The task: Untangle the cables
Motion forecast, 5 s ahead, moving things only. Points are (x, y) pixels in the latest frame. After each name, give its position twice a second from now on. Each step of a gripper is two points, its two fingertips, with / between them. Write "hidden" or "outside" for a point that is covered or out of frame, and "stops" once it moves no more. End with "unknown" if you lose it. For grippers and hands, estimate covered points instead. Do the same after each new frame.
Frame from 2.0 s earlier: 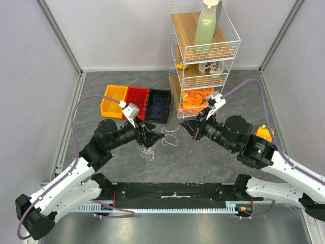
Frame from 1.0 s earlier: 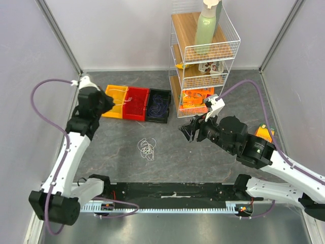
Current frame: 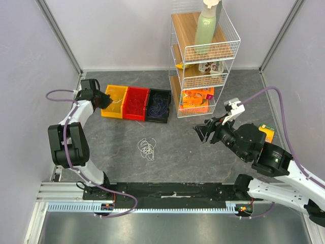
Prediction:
white cable: (147, 149) (147, 149) (146, 151) (147, 151) (159, 151) (162, 132) (161, 129) (166, 129) (165, 128) (169, 121) (166, 124)
white cable: (147, 149) (147, 149) (147, 151) (148, 151) (161, 151) (162, 131) (162, 127) (166, 126) (165, 126) (208, 107) (236, 115)
robot's left gripper: (111, 101)/(111, 101) (116, 115)/(124, 105) (137, 144)/(147, 140) (139, 146)/(149, 142) (143, 140)/(151, 138) (146, 139)/(153, 141) (156, 138)/(161, 140) (159, 139)/(164, 141) (164, 135)/(166, 136) (143, 133)/(143, 133) (114, 126)/(114, 126)
robot's right gripper: (193, 125)/(204, 121) (162, 144)/(171, 139) (150, 152)/(155, 149) (153, 153)/(153, 153) (161, 142)/(161, 142) (168, 122)/(168, 122) (170, 121)/(170, 121) (172, 118)/(172, 118) (172, 118)/(172, 118) (234, 103)/(234, 103) (264, 111)/(264, 111)

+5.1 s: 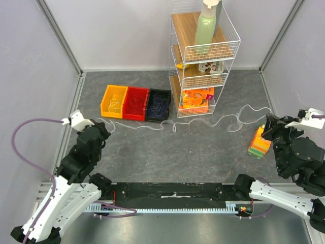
white cable: (165, 125) (170, 132) (164, 134) (162, 126) (159, 139) (148, 132) (153, 149) (151, 152) (152, 153) (158, 159) (157, 156)
white cable: (245, 117) (273, 115) (282, 120) (303, 124) (311, 131) (227, 122) (193, 133) (200, 129) (216, 122) (210, 121) (211, 123)
robot's left gripper: (102, 123)/(102, 123) (84, 121)/(84, 121) (71, 119)/(71, 119) (49, 117)/(49, 117) (43, 119)/(43, 119) (113, 109)/(113, 109) (148, 133)/(148, 133) (146, 129)/(146, 129) (149, 145)/(149, 146) (146, 150)/(159, 151) (153, 153)/(159, 154)
robot's right gripper: (269, 113)/(269, 113) (288, 117)/(288, 117) (299, 120)/(299, 120) outside outside (253, 118)/(253, 118) (199, 130)/(199, 130) (213, 122)/(213, 122) (228, 119)/(228, 119) (224, 120)/(224, 120) (223, 121)/(223, 121)

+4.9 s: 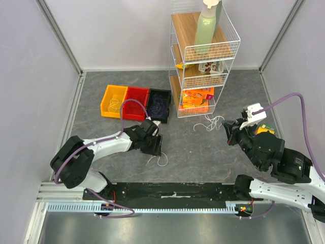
white cable: (158, 159) (142, 130) (123, 103) (116, 102) stops
white cable: (211, 123) (213, 124) (216, 125) (215, 124) (185, 131) (160, 145) (163, 145) (159, 140) (142, 119) (119, 100) (117, 102)
robot's left gripper: (152, 153)/(160, 154) (145, 132)/(145, 132) (120, 89)/(120, 89) (112, 102)/(122, 93) (149, 112)/(159, 113) (159, 128)/(161, 144) (170, 140)/(171, 148) (167, 134)/(167, 134) (138, 100)/(138, 100) (117, 77)/(117, 77) (117, 89)/(117, 89)
robot's right gripper: (223, 121)/(223, 121) (224, 121)/(224, 121) (228, 122)/(228, 122) (228, 123)/(228, 123) (195, 126)/(195, 126) (168, 139)/(168, 139) (162, 138)/(162, 138) (166, 134)/(168, 132) (193, 126)/(207, 118) (206, 131)/(220, 125) (208, 132)/(221, 126)

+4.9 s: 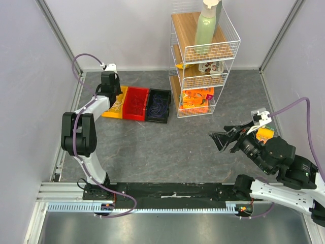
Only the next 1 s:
robot's left gripper: (116, 88)/(116, 88) (108, 93)/(120, 89) (110, 88)/(123, 80)
robot's right gripper: (209, 131)/(223, 126) (204, 132)/(218, 127) (201, 131)/(216, 126)

